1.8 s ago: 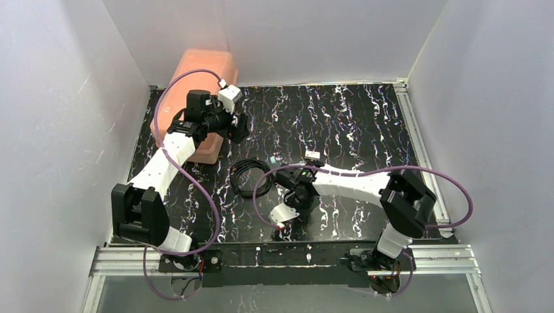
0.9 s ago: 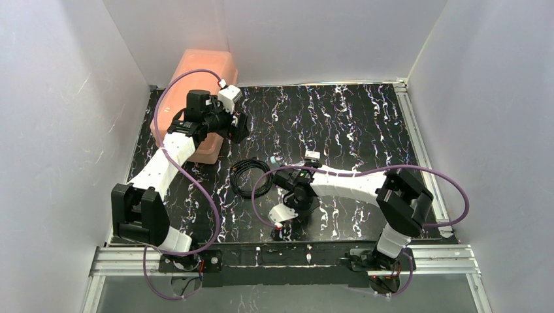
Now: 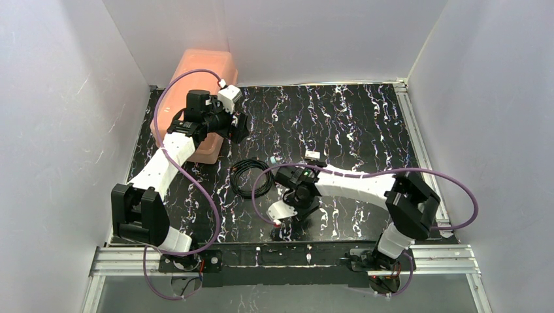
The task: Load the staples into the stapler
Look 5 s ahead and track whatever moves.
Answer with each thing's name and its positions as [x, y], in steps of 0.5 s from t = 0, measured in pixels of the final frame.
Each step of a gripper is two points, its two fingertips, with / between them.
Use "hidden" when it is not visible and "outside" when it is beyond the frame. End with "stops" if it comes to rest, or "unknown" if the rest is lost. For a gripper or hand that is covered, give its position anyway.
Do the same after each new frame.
robot's left gripper: [229, 121]/[249, 132] [229, 120]/[249, 132] [229, 120]/[249, 132] [229, 119]/[249, 131] [229, 120]/[249, 132] [229, 120]/[249, 132] [229, 120]/[249, 132] [236, 122]/[253, 134] [241, 126]/[257, 137] stops
robot's right gripper: [310, 211]/[305, 203] [307, 205]/[302, 198] [307, 207]/[302, 199] [307, 208]/[303, 200] [307, 208]/[302, 201] [308, 209]/[303, 202] [307, 207]/[303, 200] [307, 185]/[307, 176] [321, 170]/[324, 162] [334, 173]/[340, 166] [338, 178]/[344, 172]

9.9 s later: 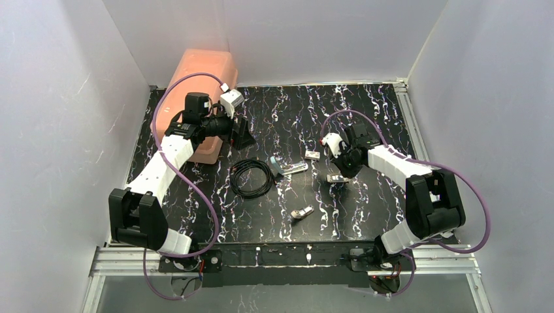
robot's right gripper: [344, 175]/[345, 174] [341, 178]/[344, 175] [340, 177]/[343, 174] [340, 178]/[343, 175] [338, 179]/[341, 176] [336, 180]/[339, 177] [334, 181]/[337, 178] [337, 179]/[338, 177] [337, 178]/[340, 175] [335, 178]/[338, 175] [335, 182]/[338, 179]

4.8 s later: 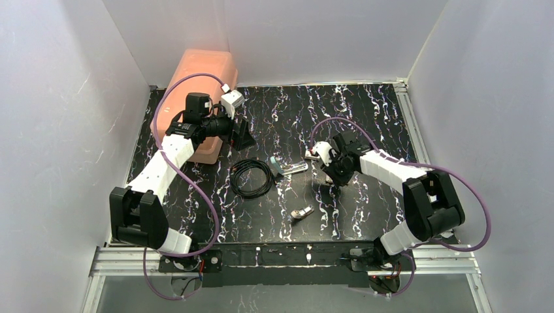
robot's left gripper: [240, 129]/[256, 141] [241, 129]/[256, 142] [241, 129]/[256, 142] [241, 129]/[256, 142] [241, 129]/[256, 142] [241, 129]/[256, 142] [241, 130]/[256, 143] [249, 132]/[261, 145] [289, 157]/[290, 173] [307, 165]/[307, 177] [311, 165]/[311, 173]
robot's right gripper: [336, 183]/[338, 180] [336, 179]/[338, 176] [339, 179]/[341, 176] [340, 179]/[343, 176] [340, 180]/[343, 176] [340, 180]/[342, 177] [340, 178]/[342, 176] [334, 171]/[335, 169] [317, 165]/[317, 163] [311, 169]/[312, 167] [311, 170]/[311, 168]

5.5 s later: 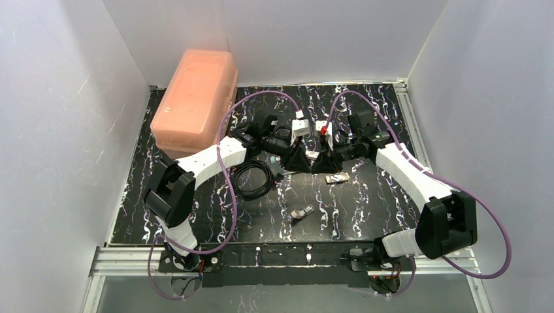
robot's left gripper: [311, 167]/[311, 171] [311, 168]/[311, 170] [308, 163]/[309, 164] [307, 161]/[308, 161] [310, 161]/[311, 160] [313, 156]/[314, 155] [313, 156]/[315, 154] [313, 157]/[315, 154] [302, 156]/[309, 159] [297, 167]/[294, 181] [304, 171]/[298, 185]
robot's right gripper: [311, 171]/[311, 169] [311, 171]/[311, 169] [313, 171]/[315, 161] [315, 164]/[317, 152] [315, 163]/[317, 152] [314, 161]/[316, 153] [315, 158]/[315, 154] [314, 157]/[315, 156] [311, 173]/[311, 172] [303, 178]/[303, 177] [301, 179]/[301, 178]

